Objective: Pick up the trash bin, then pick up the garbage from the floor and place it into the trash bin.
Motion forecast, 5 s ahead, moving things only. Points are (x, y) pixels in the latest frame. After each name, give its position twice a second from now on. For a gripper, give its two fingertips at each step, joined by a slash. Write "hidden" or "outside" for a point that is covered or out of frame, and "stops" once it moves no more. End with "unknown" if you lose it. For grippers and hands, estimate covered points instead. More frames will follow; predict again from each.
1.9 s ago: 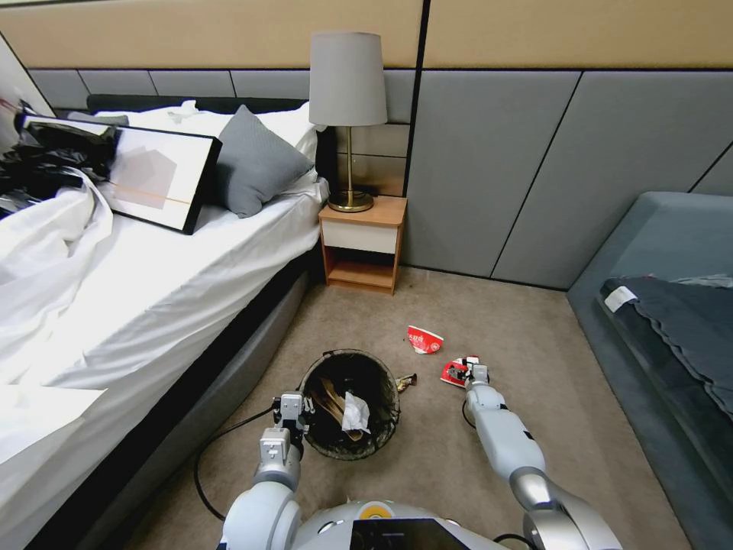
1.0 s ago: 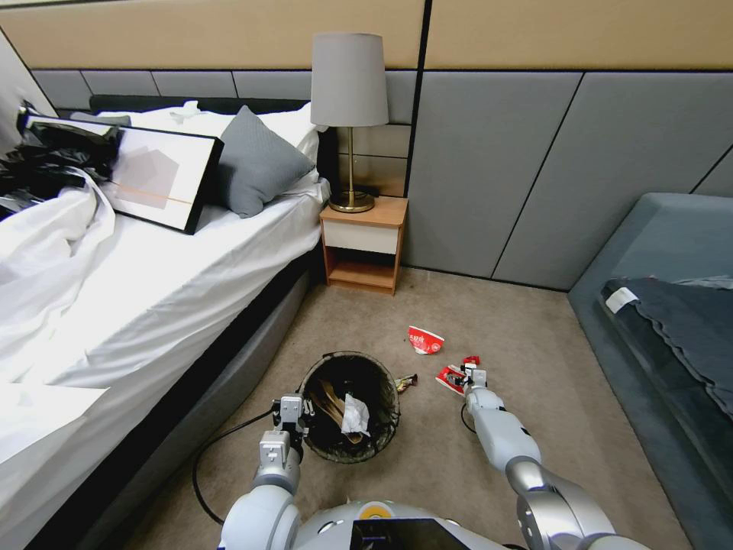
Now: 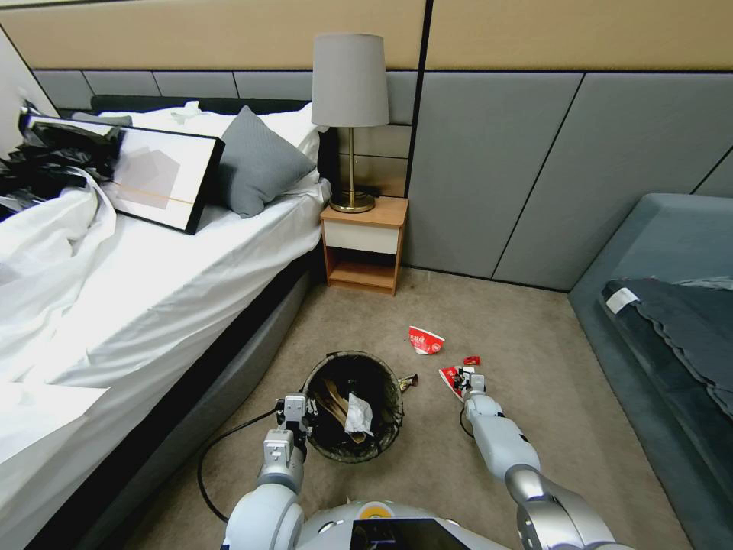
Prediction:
black trash bin: (353, 407) (354, 406) (356, 407) (358, 408) (361, 408) (365, 409) (369, 410) (368, 410) (360, 407) (348, 401) (343, 397)
flattened red paper cup: (455, 383) (456, 385) (425, 374) (395, 362) (378, 366) (370, 380) (362, 394) (365, 392) (363, 386) (353, 381) (348, 377)
robot's left gripper: (310, 386)/(311, 386) (311, 385)/(312, 385) (315, 385)/(316, 385) (317, 386)/(318, 386) (320, 386)/(321, 386) (328, 388)/(329, 388) (330, 388)/(331, 388) (328, 387)/(329, 387) (324, 386)/(325, 386) (306, 380)/(307, 380) (299, 376)/(300, 376)
robot's right gripper: (461, 379)/(456, 379) (460, 377)/(460, 377) (457, 333)/(457, 333) (403, 324)/(403, 324) (361, 380)/(361, 380) (360, 385)/(359, 385) (366, 379)/(356, 388) (382, 370)/(353, 393) (385, 352)/(353, 378) (463, 320)/(416, 333) (485, 343)/(438, 348)

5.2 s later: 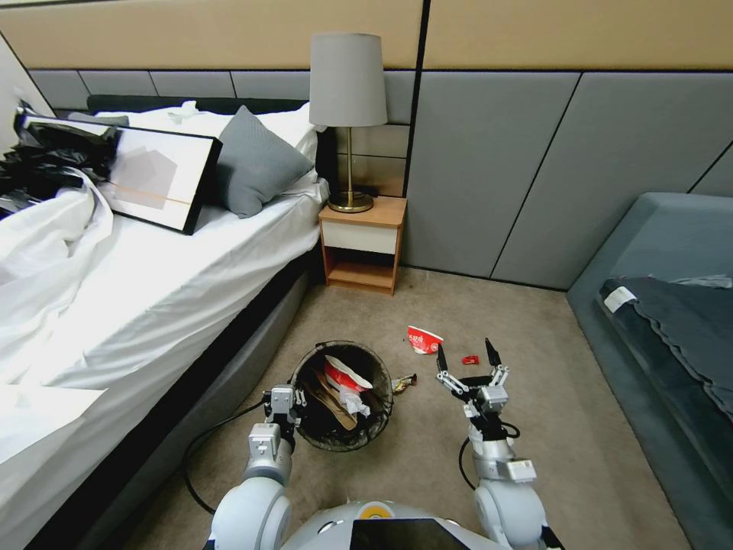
robot's right gripper: (483, 341)/(437, 346) (471, 322)/(435, 320) (432, 335)/(404, 330) (410, 357)/(384, 353) (404, 371)/(380, 367) (409, 382)/(384, 378) (414, 384)/(389, 379) (410, 390)/(386, 384) (402, 383)/(389, 381) (397, 383)/(396, 383) (404, 379)/(404, 378)

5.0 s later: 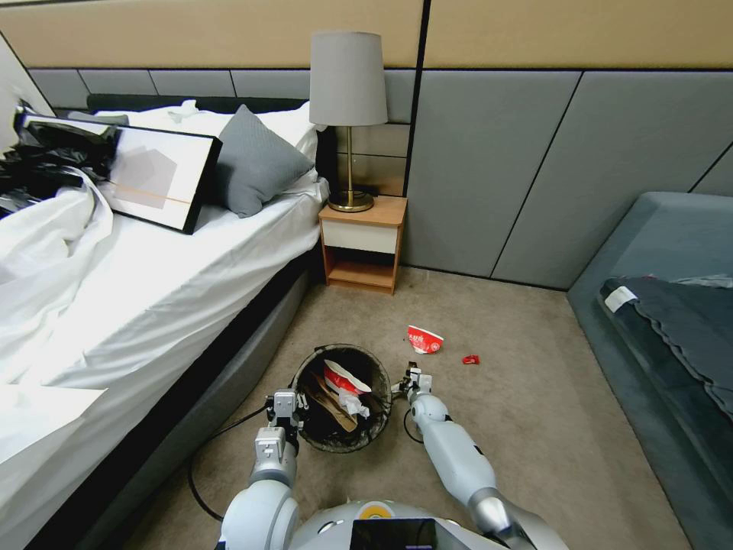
gold snack wrapper: (404, 382) (409, 333) (393, 324) (374, 351) (365, 371) (355, 382) (354, 387) (359, 390) (362, 407) stops
robot's right gripper: (404, 379)/(404, 378) (412, 329)/(412, 329) (392, 295)/(392, 295) (365, 339)/(365, 339) (362, 355)/(362, 356) (353, 367)/(353, 367) (356, 365)/(343, 377) (368, 359)/(339, 383) (387, 325)/(349, 352) (486, 288)/(434, 295) (531, 319)/(478, 317)

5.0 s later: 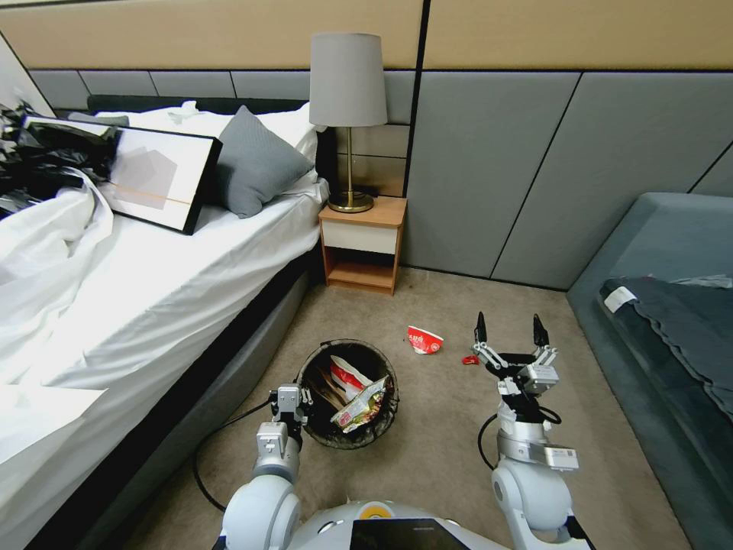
crushed red paper cup: (425, 340) (425, 340) (426, 347) (429, 359) (431, 368) stops
robot's right gripper: (531, 319)/(478, 317) (526, 326)/(475, 323) (529, 321)/(478, 319) (528, 320)/(478, 318) (526, 320)/(476, 318) (530, 309)/(479, 309) (489, 307)/(450, 311) (451, 317)/(421, 328) (444, 341)/(423, 359) (445, 358)/(428, 376) (439, 358)/(421, 372)

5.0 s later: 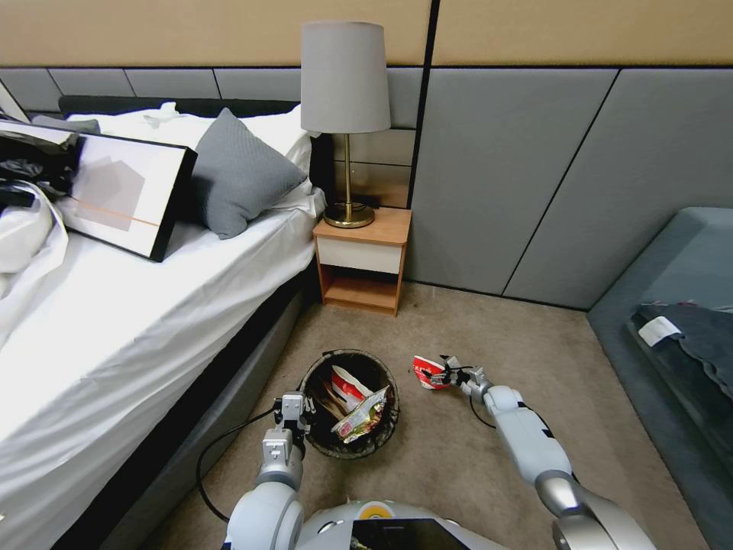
crushed red paper cup: (432, 374) (432, 374) (433, 367) (434, 361) (435, 336) (409, 330) (360, 369) (360, 377) (354, 390) (351, 394) (347, 399)
robot's right gripper: (439, 358)/(421, 372) (438, 369)/(423, 377) (435, 376)/(429, 379) (436, 372)/(436, 372) (436, 339)/(436, 339) (397, 329)/(397, 329) (363, 371)/(363, 371) (363, 380)/(362, 380) (362, 386)/(353, 395) (371, 379)/(348, 402) (385, 344)/(353, 371)

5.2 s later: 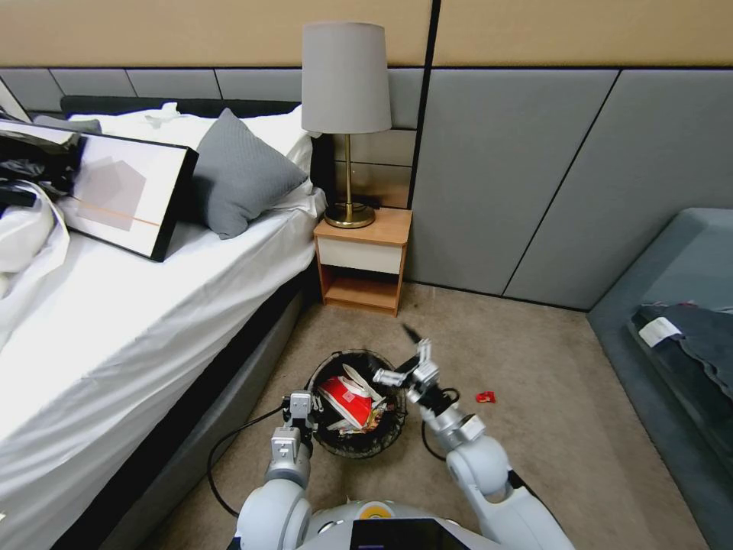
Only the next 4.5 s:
robot's right gripper: (403, 322)/(366, 346) (485, 303)/(437, 312) (500, 357)/(452, 356) (511, 344)/(466, 341) (522, 371)/(485, 362) (521, 411)/(487, 398) (514, 408)/(482, 395) (502, 410)/(473, 393) (493, 401)/(468, 383) (490, 399)/(465, 381)

